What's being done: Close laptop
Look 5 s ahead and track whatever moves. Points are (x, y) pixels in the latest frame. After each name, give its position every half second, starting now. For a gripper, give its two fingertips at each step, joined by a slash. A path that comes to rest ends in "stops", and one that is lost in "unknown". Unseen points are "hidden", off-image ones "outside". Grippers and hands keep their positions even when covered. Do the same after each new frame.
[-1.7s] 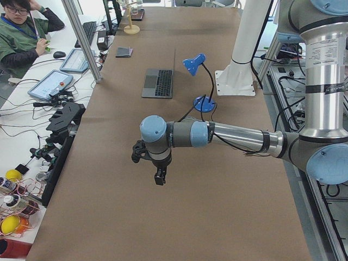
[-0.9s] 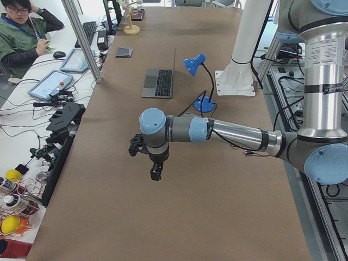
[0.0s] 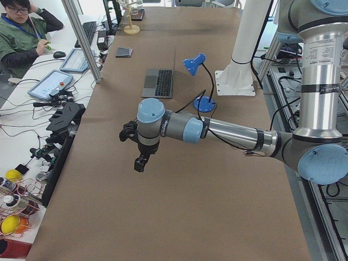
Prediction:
robot's left gripper: (143, 171)/(153, 155) (128, 158)/(141, 144) (135, 142)/(147, 128) (148, 119)/(156, 105) (157, 100)/(162, 86) (166, 86)/(167, 81) (174, 78)/(174, 78) (181, 74)/(181, 74) stops
robot's right gripper: (179, 3)/outside (175, 1)/outside (174, 5)/(172, 2) (176, 12)/(176, 10) (180, 19)/(181, 17) (182, 25)/(182, 25) (182, 31)/(182, 31) (186, 36)/(186, 36) (190, 42)/(190, 42) (191, 45)/(191, 45) (187, 48)/(187, 48)

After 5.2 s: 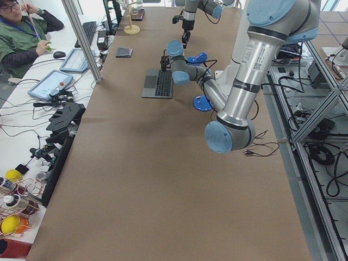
robot's left gripper: (183, 74)/(183, 74) (181, 74)/(181, 74) (177, 74)/(177, 74) (170, 75)/(170, 75) (163, 75)/(163, 75) (156, 78)/(156, 78) (149, 81)/(149, 81) (144, 84)/(144, 84) (143, 88)/(143, 88) (143, 91)/(143, 91) (143, 94)/(143, 94)
robot's right gripper: (184, 49)/(184, 49) (179, 50)/(179, 50) (176, 51)/(176, 51) (170, 52)/(170, 52) (163, 54)/(163, 54) (157, 57)/(157, 57) (154, 58)/(154, 58) (151, 61)/(151, 61) (150, 65)/(150, 65) (151, 68)/(151, 68) (151, 69)/(151, 69)

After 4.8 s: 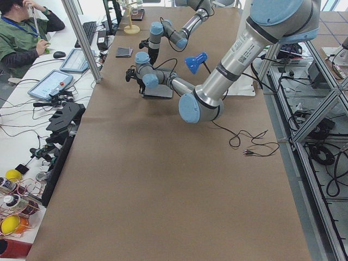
robot's left gripper: (143, 93)/(143, 93) (144, 94)/(144, 94) (144, 90)/(144, 90) (147, 85)/(148, 80) (147, 93)/(152, 82) (144, 133)/(153, 120) (158, 181)/(166, 162) (170, 198)/(176, 177) (172, 199)/(177, 178) (174, 200)/(179, 179) (174, 201)/(179, 180)
robot's right gripper: (151, 69)/(151, 69) (151, 69)/(151, 69) (149, 67)/(149, 67) (150, 54)/(152, 52) (165, 33)/(166, 28) (179, 12)/(179, 7) (187, 4)/outside (190, 5)/(189, 0) (188, 5)/(187, 0) (181, 6)/(180, 1) (179, 6)/(179, 1)

